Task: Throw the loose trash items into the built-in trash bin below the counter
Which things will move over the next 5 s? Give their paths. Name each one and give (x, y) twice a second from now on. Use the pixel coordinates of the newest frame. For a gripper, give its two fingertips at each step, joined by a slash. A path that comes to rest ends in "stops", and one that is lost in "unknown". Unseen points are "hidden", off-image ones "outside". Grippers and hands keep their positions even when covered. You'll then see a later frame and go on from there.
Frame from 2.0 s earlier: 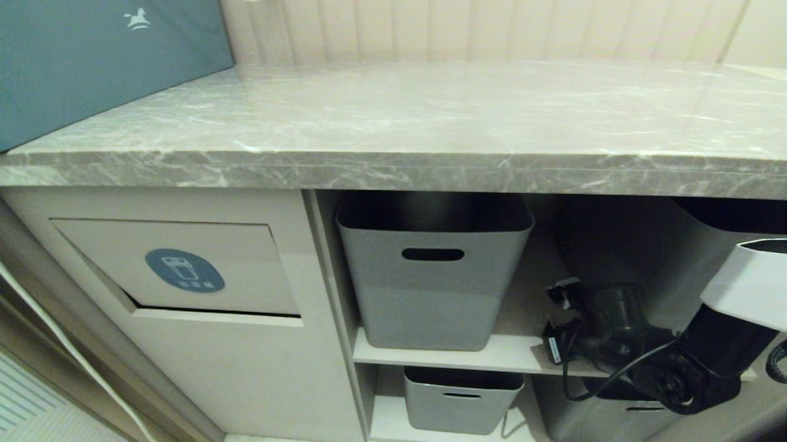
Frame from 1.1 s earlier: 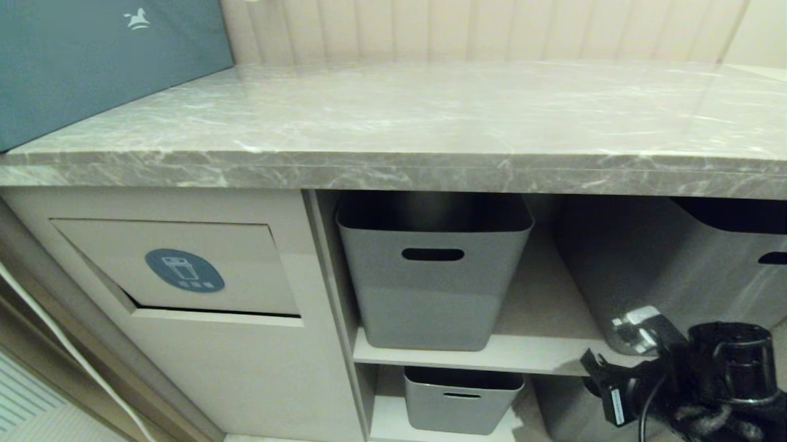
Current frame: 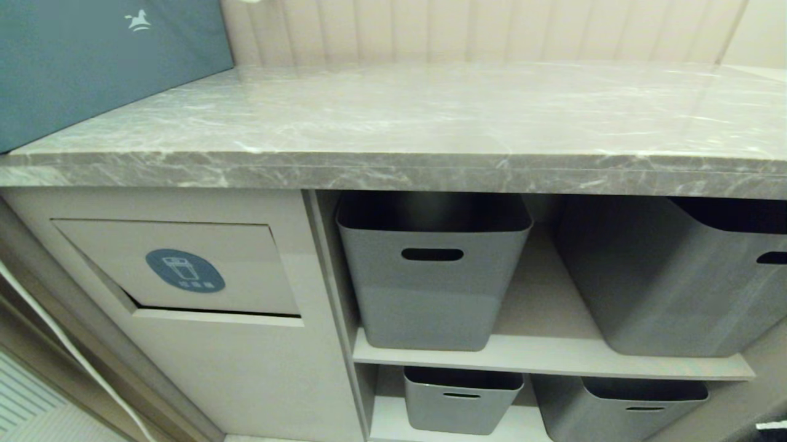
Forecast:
torn black paper scrap: hidden hidden hidden hidden hidden hidden hidden hidden (614, 267) (583, 296) (551, 325)
trash bin flap with blue label: (181, 266) (182, 267) (182, 268) (205, 243) (223, 224) stops
robot's left gripper: outside outside outside outside outside outside outside (132, 314)/(130, 312) (326, 297)/(326, 268) (393, 330)/(434, 363) (416, 321)/(461, 395)
robot's right gripper: outside outside outside outside outside outside (780, 275)/(781, 275) (668, 222)/(666, 227) (576, 236)/(575, 240) (523, 241)/(523, 245) (497, 282)/(497, 287)

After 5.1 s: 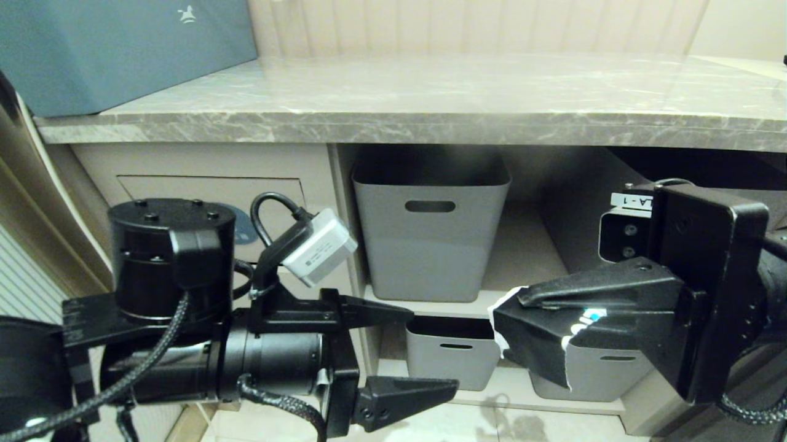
torn black paper scrap: (542, 333) (495, 309) (471, 289) (471, 292) (471, 295) (471, 299) (467, 303) (463, 307) stops
robot's left gripper: (422, 320)/(467, 405) (432, 298)/(484, 396) (463, 293)/(532, 413) (466, 296)/(535, 418) (468, 296)/(539, 422) (477, 302)/outside (479, 300)/(558, 441) (478, 303)/outside (479, 303)/outside (479, 300)/(558, 439) (496, 329)/(522, 373)
robot's right gripper: (499, 302)/(500, 308) (458, 283)/(459, 287) (439, 265)/(439, 269) (438, 276)/(438, 281) (437, 280)/(437, 285) (435, 273)/(435, 278) (429, 282)/(429, 287) (424, 285)/(425, 290) (424, 285)/(424, 290) (423, 289)/(424, 294) (420, 296)/(420, 301)

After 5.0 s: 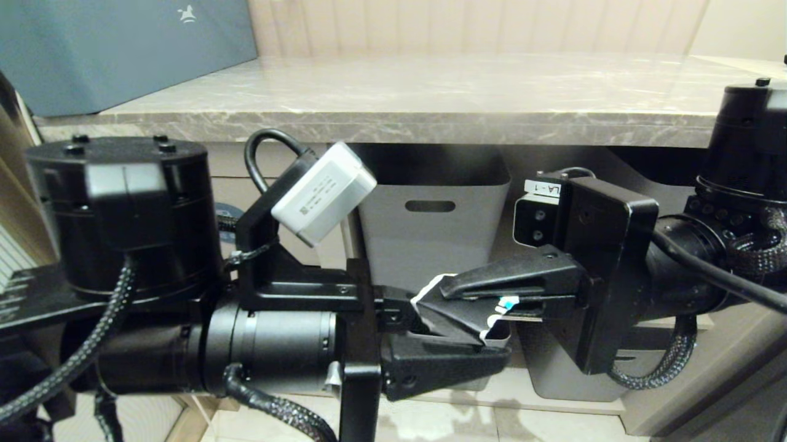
torn black paper scrap: (457, 308) (457, 303) (454, 304) (441, 308) (421, 296) (401, 301) (364, 307) (344, 292) (325, 276) (260, 291) (195, 307)
robot's left gripper: (496, 329)/(522, 373) (506, 346)/(508, 349) (502, 356)/(504, 359) (496, 358)/(498, 361) (476, 355)/(477, 358) (460, 347)/(462, 350) (411, 363)/(412, 366) (393, 329)/(394, 331) (375, 301)/(377, 303) (345, 275)/(347, 276) (275, 310)/(277, 311)
robot's right gripper: (420, 296)/(420, 301) (421, 298)/(422, 303) (417, 254)/(423, 336) (418, 231)/(426, 350) (419, 227)/(428, 356) (466, 217)/(465, 352) (604, 159)/(566, 288) (712, 271)/(686, 327) (774, 394)/(776, 395) outside outside

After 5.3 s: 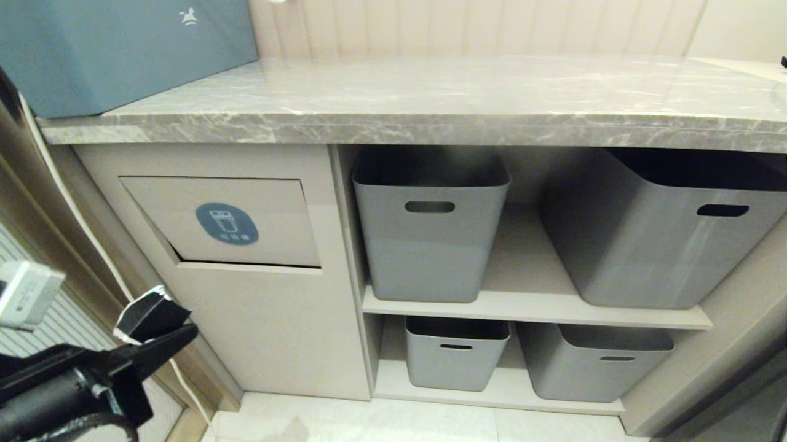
torn black paper scrap: (151, 317) (119, 314) (87, 312) (82, 303) (132, 280) (182, 257) (210, 244) (217, 230) (219, 226) hidden hidden
trash bin flap with blue label: (223, 221) (223, 221) (223, 221) (223, 221) (223, 221) (223, 221) (225, 216) (227, 206) (229, 203) (227, 205) (226, 209)
robot's left gripper: (205, 326)/(207, 326) (167, 333)/(169, 334) (153, 330)/(155, 330) (126, 290)/(128, 289) (180, 266)/(182, 266) (219, 259)/(220, 259) (241, 246)/(242, 246) (249, 231)/(250, 231) (252, 228)/(253, 228) (242, 228)/(265, 227) (237, 238)/(264, 235)

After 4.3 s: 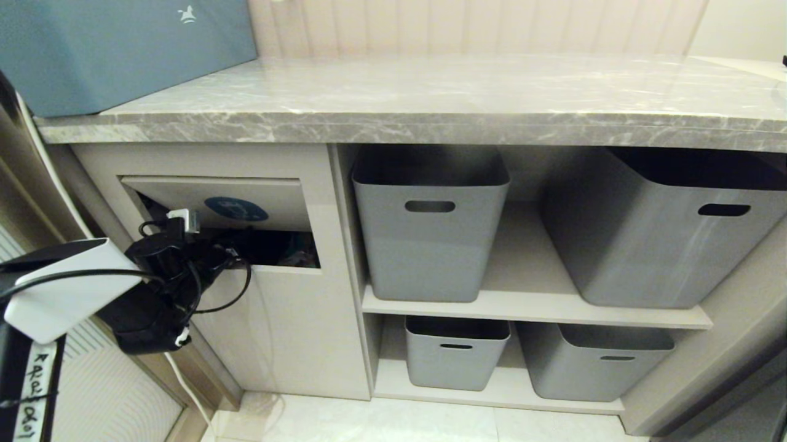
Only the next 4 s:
trash bin flap with blue label: (228, 204) (226, 207) (222, 218) stops
robot's left gripper: (244, 228)/(262, 227) (238, 232)/(268, 230) (233, 233)/(236, 232) (177, 241)/(179, 241) (46, 401)/(48, 401) outside outside outside outside

